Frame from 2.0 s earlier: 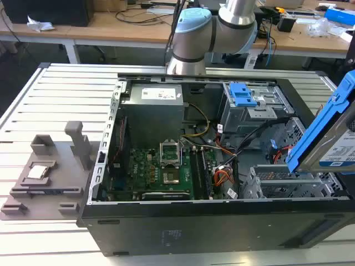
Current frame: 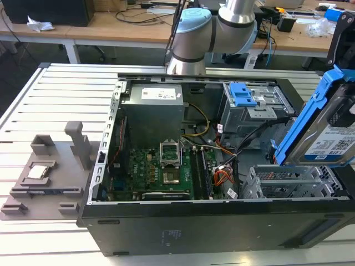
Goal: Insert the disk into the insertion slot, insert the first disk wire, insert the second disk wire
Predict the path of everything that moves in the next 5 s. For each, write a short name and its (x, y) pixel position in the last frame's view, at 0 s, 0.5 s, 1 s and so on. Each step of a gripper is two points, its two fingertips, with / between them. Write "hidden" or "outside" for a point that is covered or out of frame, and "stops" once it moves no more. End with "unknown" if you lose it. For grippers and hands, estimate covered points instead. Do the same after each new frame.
hard disk in blue caddy: (339, 120) (338, 122) (337, 124) (336, 125) (335, 127) (334, 128) (332, 129) (329, 130) (325, 131) (321, 132) (317, 135)
gripper: (329, 106)/(340, 121) (327, 109)/(338, 123) (325, 111)/(337, 125) (324, 113)/(335, 127) (323, 114)/(334, 128) (322, 115)/(333, 129) (321, 117)/(332, 131) (320, 118)/(331, 132) (315, 121)/(325, 135) (309, 120)/(318, 134) (305, 123)/(313, 136)

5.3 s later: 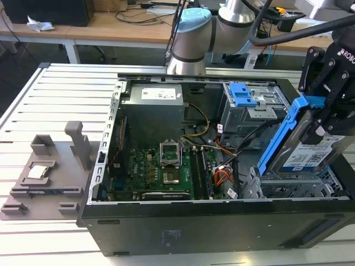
hard disk in blue caddy: (315, 136) (312, 139) (309, 142) (306, 145) (303, 148) (301, 152) (300, 153) (296, 159) (290, 169) (284, 178) (280, 186)
gripper: (303, 125)/(311, 139) (300, 127)/(308, 141) (298, 131)/(306, 144) (296, 134)/(304, 147) (293, 138)/(301, 151) (290, 142)/(298, 156) (290, 143)/(297, 157) (290, 143)/(297, 157) (289, 141)/(298, 158) (291, 147)/(295, 154) (293, 150)/(293, 150)

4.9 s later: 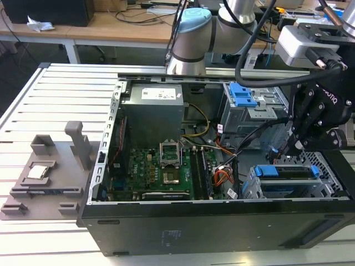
gripper: (293, 150)/(293, 150) (293, 151)/(293, 151) (296, 156)/(296, 157) (299, 158)/(299, 158) (297, 162)/(297, 162) (296, 164)/(296, 164) (294, 166)/(294, 166) (294, 166)/(294, 166) (294, 166)/(294, 166) (294, 166)/(294, 166) (291, 160)/(297, 171)

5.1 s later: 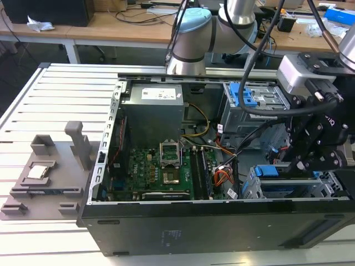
gripper: (291, 158)/(296, 169) (291, 154)/(296, 164) (300, 152)/(306, 162) (303, 151)/(309, 161) (302, 149)/(308, 159) (303, 145)/(308, 155) (308, 142)/(314, 151) (309, 138)/(314, 146) (308, 135)/(314, 143) (308, 137)/(315, 145) (309, 140)/(316, 148)

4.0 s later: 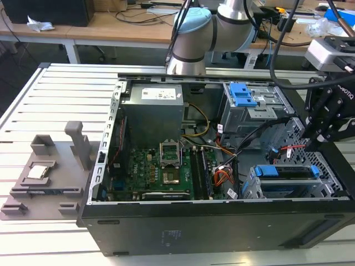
gripper: (308, 135)/(314, 143) (308, 137)/(315, 145) (309, 140)/(316, 148) (310, 141)/(316, 149) (312, 144)/(314, 146) (312, 144)/(314, 146) (313, 142)/(316, 145) (313, 142)/(315, 145) stops

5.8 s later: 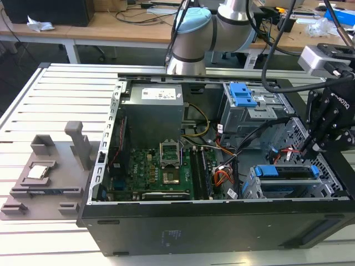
red and orange disk power cable: (288, 152) (285, 154) (284, 154) (284, 154) (283, 153) (283, 154) (283, 156) (283, 157) stops
gripper: (308, 150)/(310, 153) (303, 154)/(304, 157) (303, 154)/(305, 157) (303, 154)/(305, 157) (301, 152)/(303, 155) (302, 154)/(303, 157) (302, 157)/(304, 161) (300, 159)/(302, 163) (300, 160)/(301, 163) stops

